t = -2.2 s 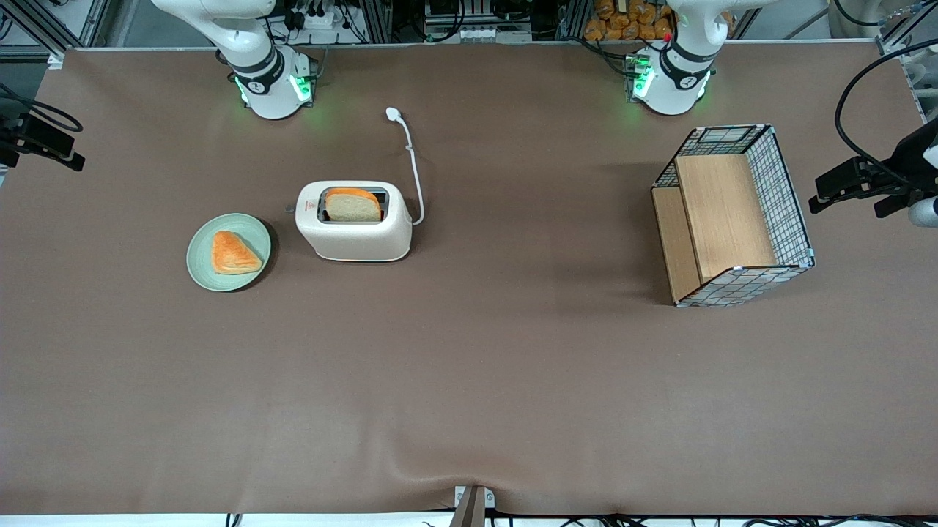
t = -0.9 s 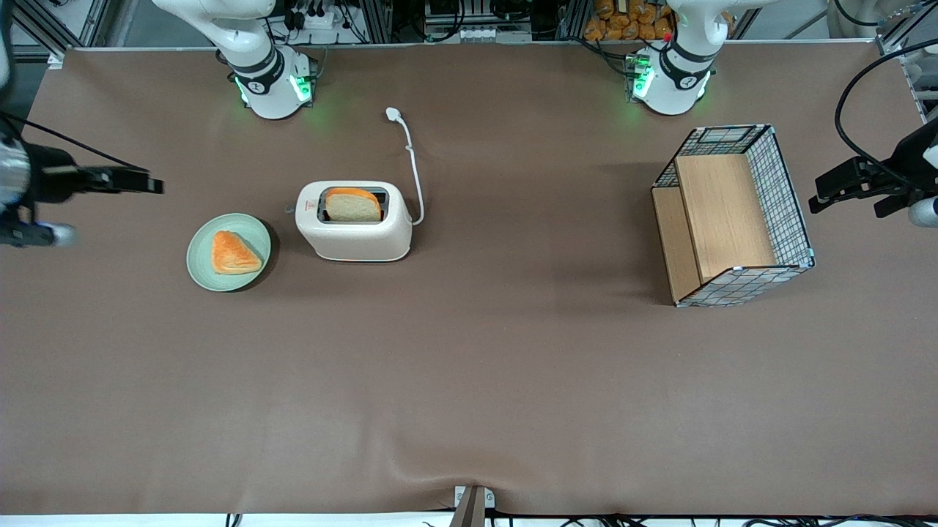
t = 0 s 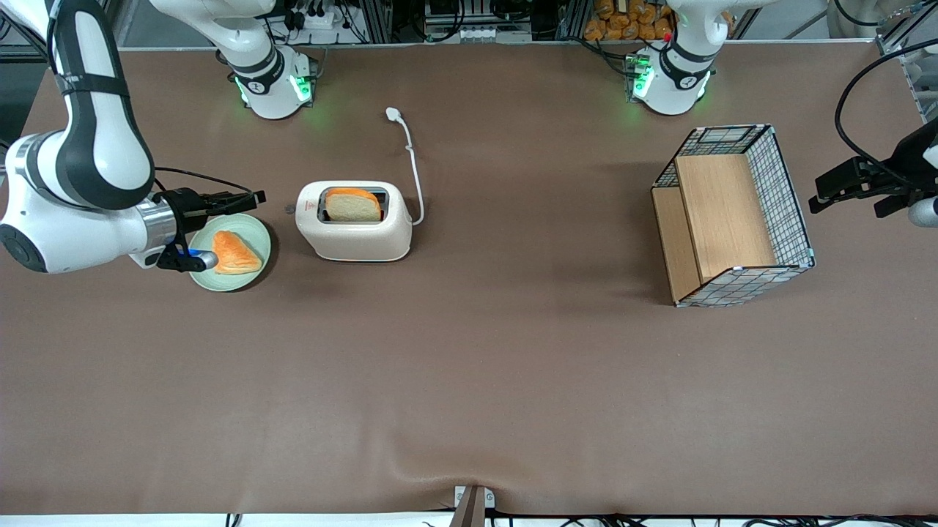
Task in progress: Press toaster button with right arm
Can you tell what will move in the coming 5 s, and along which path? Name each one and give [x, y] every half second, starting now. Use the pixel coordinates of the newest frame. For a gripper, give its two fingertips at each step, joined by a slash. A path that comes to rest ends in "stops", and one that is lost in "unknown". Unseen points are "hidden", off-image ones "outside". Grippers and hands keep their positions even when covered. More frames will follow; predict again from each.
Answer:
gripper: [231, 196]/[264, 195] [262, 192]/[275, 192] [276, 199]/[277, 199] [287, 203]/[287, 203] [288, 202]/[288, 202] [290, 207]/[290, 207] [291, 210]/[291, 210] [293, 212]/[293, 212] stops

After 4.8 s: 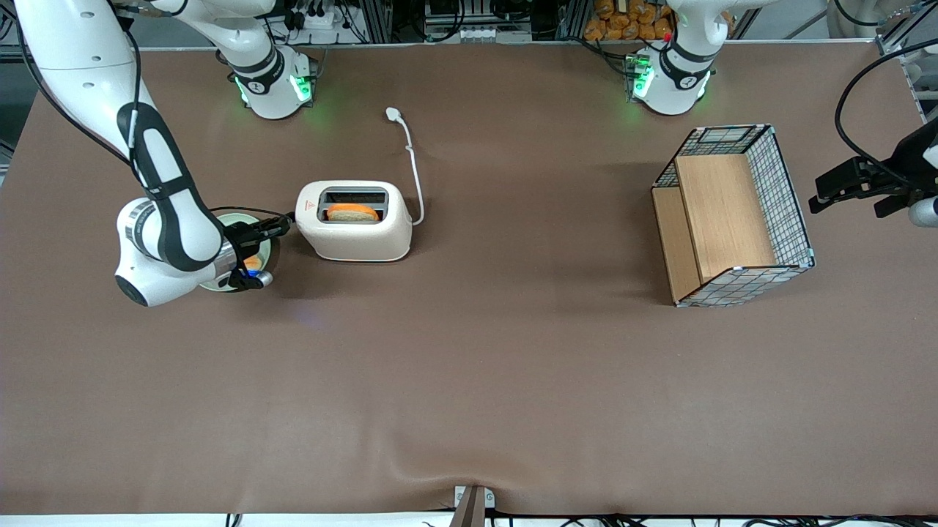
gripper: [296, 215]/[296, 215] [295, 216]/[295, 216] [294, 216]/[294, 216] [295, 216]/[296, 216] [273, 232]/[274, 231] [234, 252]/[253, 250] [172, 281]/[208, 274] [101, 261]/[149, 250] [64, 206]/[117, 202] [36, 179]/[90, 179] [35, 163]/[90, 167]

